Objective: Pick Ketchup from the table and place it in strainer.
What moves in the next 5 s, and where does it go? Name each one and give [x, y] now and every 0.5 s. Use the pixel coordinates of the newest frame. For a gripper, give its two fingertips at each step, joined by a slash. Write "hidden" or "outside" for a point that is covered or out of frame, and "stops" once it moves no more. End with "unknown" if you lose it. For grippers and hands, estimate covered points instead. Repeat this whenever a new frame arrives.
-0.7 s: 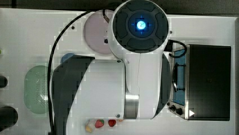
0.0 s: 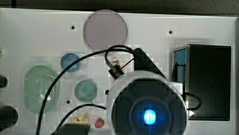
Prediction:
red ketchup bottle: [117, 76] [117, 76] [117, 76] [117, 76] [117, 76] [121, 77] [122, 75] [119, 75] [98, 75] [66, 75] [47, 80]
gripper: [138, 97]/[120, 75] [135, 80]/[117, 68] [133, 80]/[115, 78] [131, 70]/[114, 72] [129, 80]/[113, 82] [126, 84]/[116, 85] [129, 79]/[117, 80] [129, 87]/[115, 89] [104, 80]/[88, 82] [70, 84]/[55, 86] [46, 91]/[31, 91]

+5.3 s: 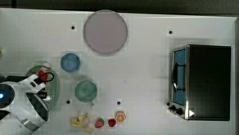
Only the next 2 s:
red ketchup bottle: [40, 84] [41, 86] [46, 89] stops
gripper: [41, 95]/[27, 94] [43, 97]/[27, 96] [46, 93]/[28, 90] [41, 83]/[19, 74] [71, 72]/[49, 54]

